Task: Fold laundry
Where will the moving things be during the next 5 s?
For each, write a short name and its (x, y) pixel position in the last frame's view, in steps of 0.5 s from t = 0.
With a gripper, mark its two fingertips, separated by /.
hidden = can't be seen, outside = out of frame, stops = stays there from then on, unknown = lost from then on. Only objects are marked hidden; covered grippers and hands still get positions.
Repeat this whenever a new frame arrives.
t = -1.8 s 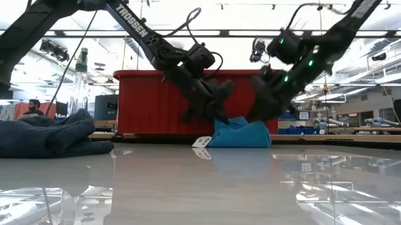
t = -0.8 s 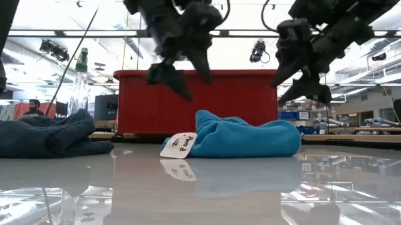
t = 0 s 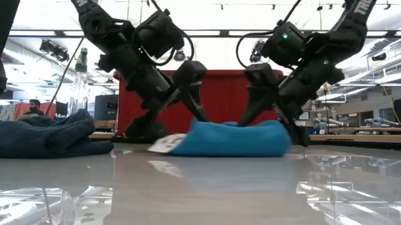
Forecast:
folded turquoise garment: (232, 139) (186, 101) (140, 63) (82, 84) (36, 114) (43, 109) (43, 111) (44, 112) (45, 114) stops
robot's left gripper: (182, 151)/(209, 130) (201, 147)/(204, 144) (155, 70)/(157, 65) (65, 97)/(67, 94) (44, 126)/(44, 123) (66, 104)/(66, 97) (66, 105)/(66, 99) (90, 75)/(89, 67) (64, 125)/(62, 119) (136, 41)/(140, 34) (161, 60)/(168, 54)
robot's right gripper: (240, 135)/(258, 157) (225, 141)/(226, 142) (173, 64)/(174, 65) (97, 71)/(98, 72) (68, 102)/(75, 113) (83, 69)/(91, 82) (99, 102)/(107, 112) (112, 87)/(120, 96) (165, 39)/(172, 47) (219, 38)/(224, 41) (233, 76)/(238, 78)

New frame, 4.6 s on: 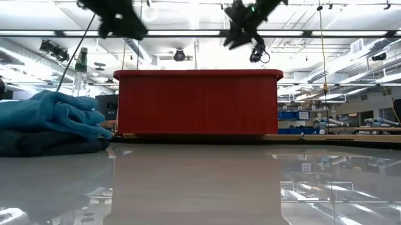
green patterned garment: hidden hidden hidden hidden hidden (185, 92) (204, 65) (206, 52) (216, 49) (216, 43) (142, 84)
robot's left gripper: (145, 41)/(150, 35) (162, 62)/(169, 56) (166, 65)/(172, 59) (172, 95)/(177, 94) (171, 111)/(173, 111) (187, 48)/(187, 48) outside outside outside outside outside
robot's right gripper: (224, 46)/(229, 49) (230, 79)/(236, 81) (230, 95)/(237, 98) (228, 92)/(235, 95) (229, 92)/(235, 96) (225, 65)/(231, 70) (234, 21)/(239, 27) outside outside outside outside

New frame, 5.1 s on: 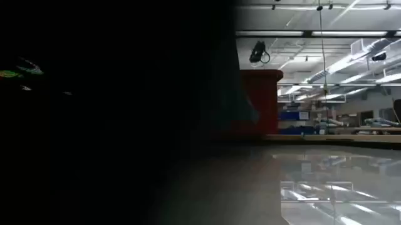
green patterned garment: (125, 94) (156, 91) (187, 89) (218, 86) (229, 87) (240, 87) (257, 86) (278, 80) (278, 81) (274, 79) (261, 73)
robot's left gripper: outside outside outside outside outside outside (206, 3)/outside (244, 22)/(259, 12) (258, 26)/(261, 24) outside outside

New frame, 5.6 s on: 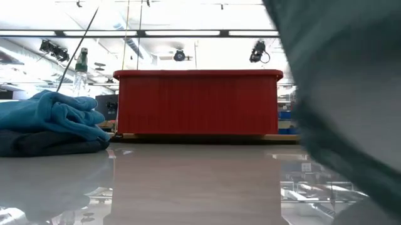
green patterned garment: (351, 81) (282, 106) (269, 150) (269, 151) (269, 152) (269, 152) (269, 152) (263, 140) (258, 133) (250, 129) (237, 122)
robot's left gripper: outside outside (152, 71)/(156, 71) (187, 43)/(191, 37) (229, 37)/(232, 18) (276, 126)/(290, 117) (279, 162)/(281, 162) (180, 60)/(180, 60) (175, 54)/(175, 54) (177, 32)/(177, 32) outside
robot's right gripper: outside outside (262, 61)/(268, 64) (295, 51)/(299, 64) (386, 56)/(379, 71) outside outside outside outside outside outside

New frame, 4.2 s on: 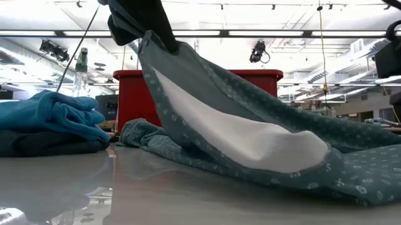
folded turquoise garment: (46, 115) (46, 115) (46, 115) (46, 115) (43, 115) (33, 115) stops
folded dark navy garment: (46, 143) (46, 143) (46, 143) (46, 143) (44, 144) (37, 146) stops
green patterned garment: (258, 134) (245, 127) (232, 120) (219, 112) (213, 112) (210, 112) (220, 112) (222, 112) (217, 112) (212, 112) (213, 112)
robot's left gripper: (176, 58)/(176, 58) outside outside (191, 73)/(195, 62) (147, 154)/(154, 151) (161, 112)/(164, 100) (165, 142)/(170, 139) (137, 126)/(143, 120) (191, 107)/(193, 101) (168, 148)/(170, 147) (151, 128)/(154, 126)
robot's right gripper: outside outside outside outside (383, 153)/(385, 158) (363, 120)/(367, 126) outside (314, 121)/(317, 123) (287, 154)/(289, 155) (260, 137)/(260, 137) (274, 101)/(275, 102)

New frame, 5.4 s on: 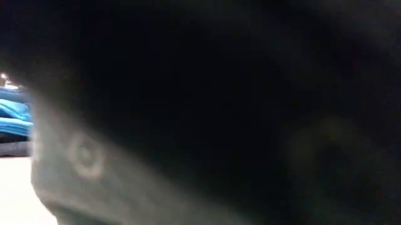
folded turquoise garment: (30, 114) (30, 114) (30, 114) (27, 114) (16, 115) stops
folded dark navy garment: (35, 146) (35, 146) (35, 146) (30, 147) (18, 148) stops
green patterned garment: (213, 112) (247, 143) (254, 149) (246, 152) (229, 164) (231, 161) (228, 152) (222, 143) (224, 144) (228, 146) (231, 148)
robot's left gripper: (158, 121)/(161, 119) (153, 122)/(156, 120) (155, 126)/(154, 123) (105, 150)/(101, 145) (122, 119)/(117, 111) (181, 131)/(180, 127) (148, 146)/(150, 145) (142, 141)/(143, 140) (147, 129)/(148, 126) (151, 107)/(151, 102) (104, 98)/(101, 91)
robot's right gripper: (385, 153)/(385, 153) (363, 141)/(364, 141) (335, 120)/(336, 120) outside outside outside (315, 150)/(316, 150) (304, 129)/(304, 129) outside (383, 138)/(384, 138) outside

